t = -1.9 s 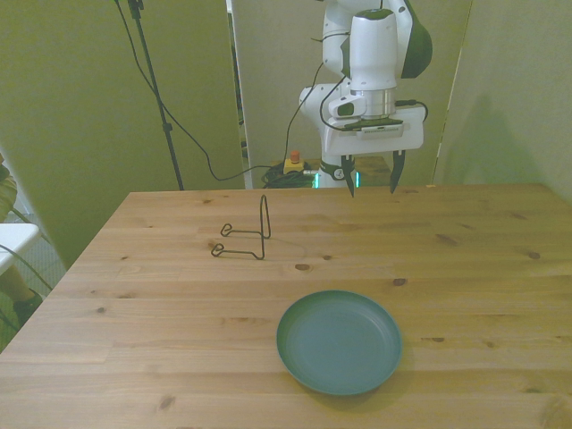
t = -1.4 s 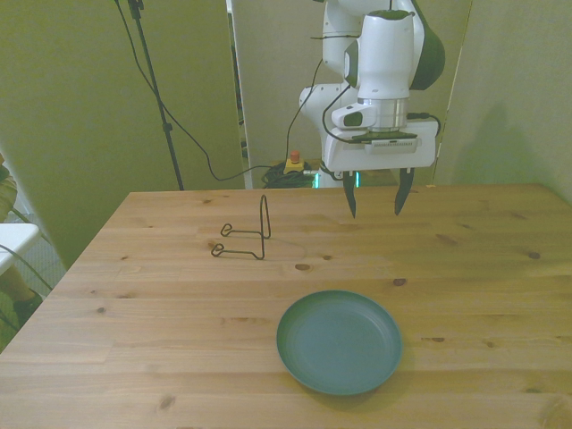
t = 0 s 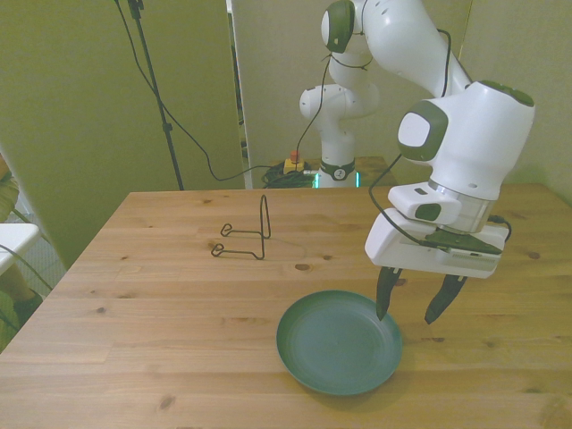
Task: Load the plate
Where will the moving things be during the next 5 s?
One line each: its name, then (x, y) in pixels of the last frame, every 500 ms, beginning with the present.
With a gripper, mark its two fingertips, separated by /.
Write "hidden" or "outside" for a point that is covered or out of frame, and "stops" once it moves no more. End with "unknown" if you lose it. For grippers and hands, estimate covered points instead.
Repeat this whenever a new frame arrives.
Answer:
teal plate: (340, 342) (340, 342) (340, 342) (339, 342) (336, 342) (333, 342) (326, 342) (318, 338) (316, 321) (319, 283) (316, 240)
robot gripper: (380, 320)/(427, 324) (377, 331)/(422, 335) (369, 336)/(413, 342) (355, 333)/(398, 342) (348, 330)/(392, 339) (341, 327)/(386, 335) (350, 329)/(380, 332) (363, 333)/(373, 332) (368, 315)/(373, 314) (372, 270)/(377, 269) (364, 210)/(369, 212)

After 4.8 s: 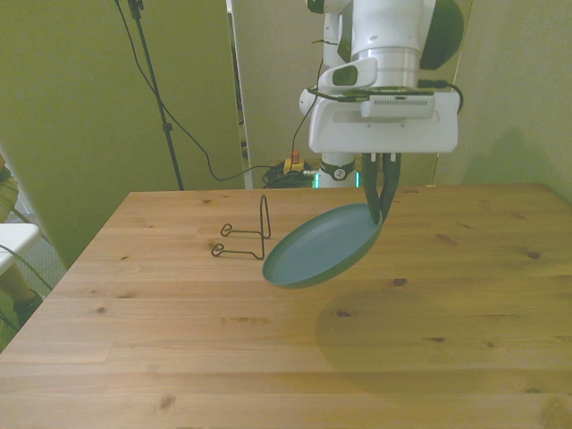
teal plate: (323, 246) (300, 225) (280, 209) (256, 190) (243, 176) (243, 177) (242, 180) (240, 182) (241, 190) (245, 198) (247, 204)
robot gripper: (376, 223)/(382, 223) (345, 189)/(351, 191) (320, 169)/(327, 172) (291, 150)/(298, 152) (272, 135)/(279, 136) (268, 135)/(274, 136) (264, 138)/(269, 138) (259, 141)/(265, 140) (259, 151)/(264, 149) (260, 160)/(265, 159) (261, 166)/(266, 164)

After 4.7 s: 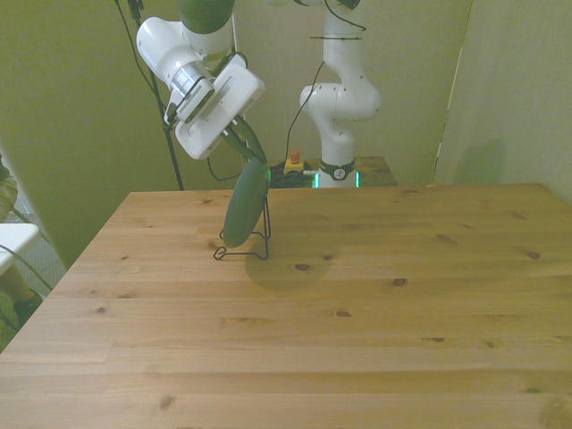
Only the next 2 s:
robot gripper: (261, 164)/(266, 163) (261, 167)/(266, 166) (260, 170)/(266, 169) (259, 174)/(268, 167) (258, 177)/(272, 164)

